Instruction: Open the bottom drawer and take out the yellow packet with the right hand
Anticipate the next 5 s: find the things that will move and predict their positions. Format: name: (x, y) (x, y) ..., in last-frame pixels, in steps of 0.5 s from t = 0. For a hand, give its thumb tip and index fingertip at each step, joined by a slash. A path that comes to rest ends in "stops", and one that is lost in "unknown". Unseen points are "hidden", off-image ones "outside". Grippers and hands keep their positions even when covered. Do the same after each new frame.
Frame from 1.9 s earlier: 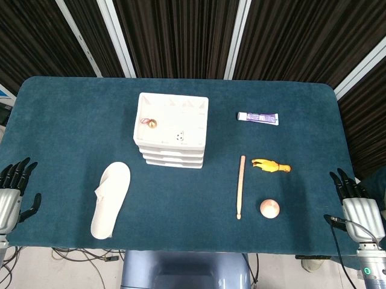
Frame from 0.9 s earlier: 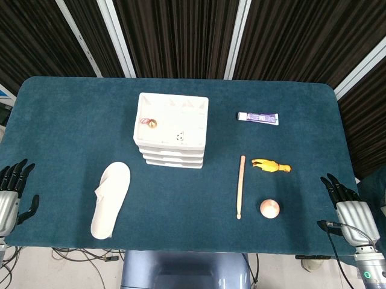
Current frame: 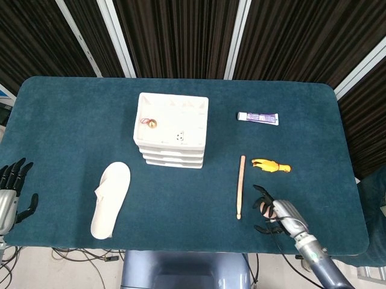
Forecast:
right robot hand: (255, 226)/(253, 185) (221, 210)/(221, 176) (195, 202)/(194, 171) (183, 196)/(182, 165) (174, 194)/(174, 164) (168, 192)/(168, 163) (165, 190)/(166, 162) (166, 187)/(167, 160) (165, 186)/(166, 159) (164, 186)/(165, 158) (162, 186)/(163, 158)

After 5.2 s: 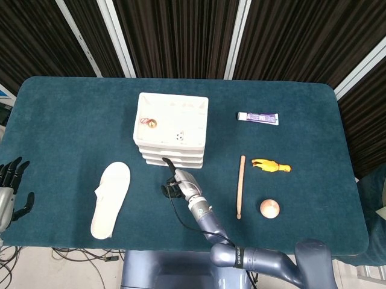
clear plastic drawer: (174, 145) (174, 145) (173, 146) (171, 148) (169, 150) stops
right robot hand: (162, 186)/(163, 158) (162, 185)/(162, 158) (160, 187)/(161, 159) (159, 191)/(159, 163) (159, 196)/(158, 167) (160, 200)/(159, 172) (159, 199)/(156, 169) (160, 192)/(157, 161) stops

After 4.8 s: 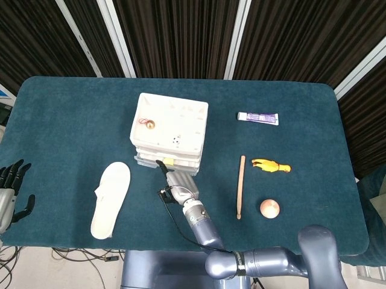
clear plastic drawer: (169, 152) (169, 152) (169, 154) (168, 159) (168, 161) (168, 163) (167, 166) (167, 167) (166, 169) stops
yellow packet: (169, 158) (169, 158) (169, 160) (168, 164) (168, 167) (169, 169) (168, 171) (167, 173) (167, 175) stops
right robot hand: (159, 193)/(156, 161) (157, 191)/(154, 163) (159, 190)/(155, 165) (158, 194)/(154, 172) (159, 197)/(154, 175) (160, 199)/(156, 177) (159, 202)/(155, 180) (158, 203)/(155, 181) (158, 205)/(153, 183) (158, 208)/(154, 185) (159, 207)/(153, 181)

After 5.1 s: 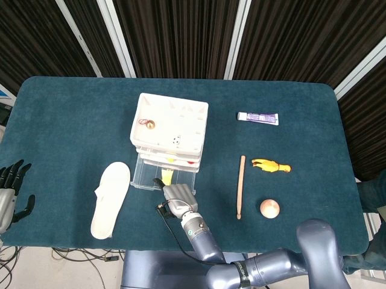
right robot hand: (159, 207)/(153, 179) (159, 206)/(151, 177) (159, 195)/(148, 163) (161, 187)/(146, 164) (162, 184)/(145, 164) (162, 184)/(146, 167) (163, 184)/(148, 170) (163, 183)/(150, 172) (163, 183)/(154, 174) (164, 182)/(158, 175) (164, 181)/(160, 175)

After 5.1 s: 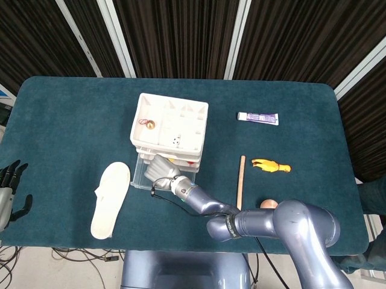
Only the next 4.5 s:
yellow packet: hidden hidden (165, 172) (197, 164) (225, 168) (227, 178) (229, 188) (232, 191) stops
right robot hand: (164, 181)/(160, 175) (161, 180)/(155, 173) (164, 176)/(152, 164) (198, 167)/(186, 151) (226, 170)/(217, 156) (228, 179)/(218, 166) (227, 183)/(217, 163) (247, 179)/(241, 149) (296, 182)/(298, 142) (308, 207)/(312, 165)

